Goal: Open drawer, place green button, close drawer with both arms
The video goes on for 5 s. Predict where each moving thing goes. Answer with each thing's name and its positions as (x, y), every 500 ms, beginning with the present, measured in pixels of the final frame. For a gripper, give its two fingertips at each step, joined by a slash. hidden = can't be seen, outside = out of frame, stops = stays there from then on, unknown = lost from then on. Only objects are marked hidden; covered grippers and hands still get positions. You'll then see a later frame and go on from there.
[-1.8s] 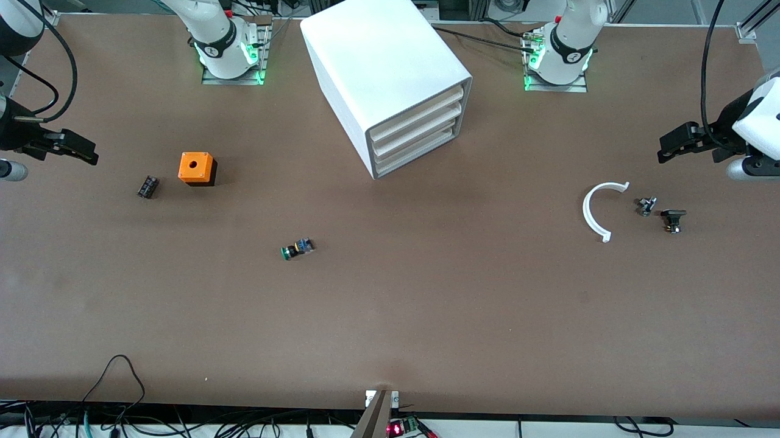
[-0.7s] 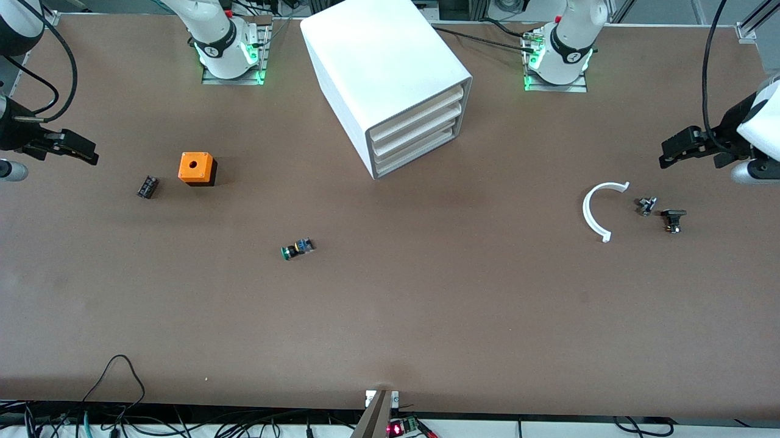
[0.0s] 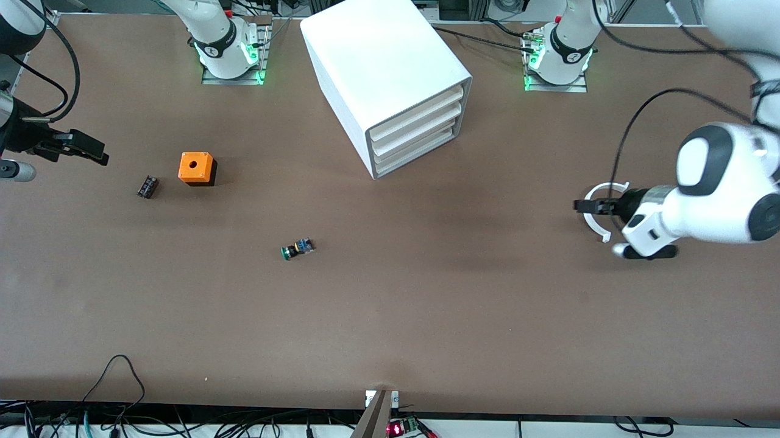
white drawer: (397, 124) (397, 124) (397, 124) (397, 124) (397, 124) (397, 124) (422, 155) (434, 170) stops
robot's left gripper: (574, 204)/(606, 204) (500, 195)/(517, 191) (456, 161)/(468, 165) (441, 142)/(452, 150) (423, 130)/(435, 139) (424, 129)/(429, 133) (449, 169)/(451, 171) (477, 199)/(486, 207) (582, 197)/(604, 217) (669, 137)/(713, 157) (671, 122)/(726, 134)
robot's right gripper: (60, 158)/(105, 161) (126, 171)/(167, 176) (179, 185)/(220, 187) (195, 195)/(235, 191) (206, 212)/(241, 192) (245, 228)/(259, 194) (282, 235)/(277, 202) (294, 248)/(284, 218) (295, 258)/(286, 228) stops

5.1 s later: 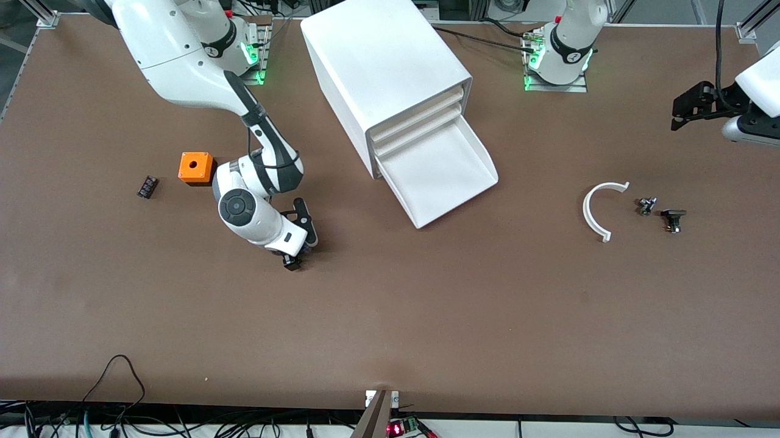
green push button: (297, 249) (297, 249) (297, 249) (297, 252) (320, 244) (355, 228) (394, 203) (418, 184) (429, 174) stops
robot's left gripper: (675, 127)/(731, 137) (679, 137)/(737, 145) (652, 141)/(705, 150) (652, 140)/(705, 149) (654, 140)/(707, 149) (654, 139)/(707, 148) (654, 138)/(707, 147) (654, 138)/(707, 147) (653, 137)/(706, 146) (649, 136)/(702, 146) (646, 142)/(698, 152)
robot's right gripper: (296, 262)/(288, 237) (295, 259)/(292, 247) (295, 258)/(292, 248) (294, 262)/(291, 251) (323, 254)/(319, 242) (357, 234)/(354, 222) (397, 210)/(394, 198) (418, 190)/(415, 179) (427, 180)/(423, 169) stops

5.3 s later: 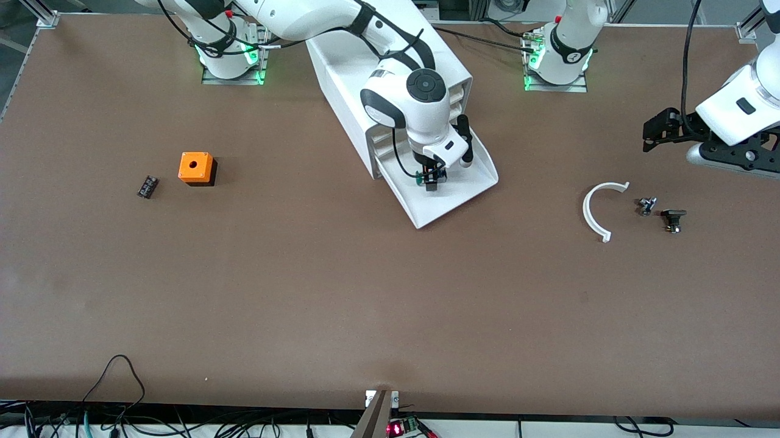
white drawer: (435, 172) (435, 172) (435, 172) (421, 154) (407, 135) (400, 127) stops
robot's left gripper: (646, 148)/(698, 158) (576, 196)/(621, 201) (478, 231)/(512, 225) (457, 226)/(486, 215) (430, 187)/(457, 174) (411, 160)/(438, 147) (433, 202)/(461, 189) (549, 213)/(588, 212) (644, 141)/(695, 144) (640, 148)/(689, 151) (643, 148)/(692, 151)
robot's right gripper: (430, 188)/(429, 164) (420, 204)/(427, 172) (326, 261)/(351, 226) (229, 267)/(269, 247) (171, 223)/(214, 228) (90, 204)/(137, 215) (43, 179)/(94, 186) (46, 161)/(93, 166) (50, 149)/(97, 154) (55, 148)/(102, 152) (56, 145)/(103, 148)

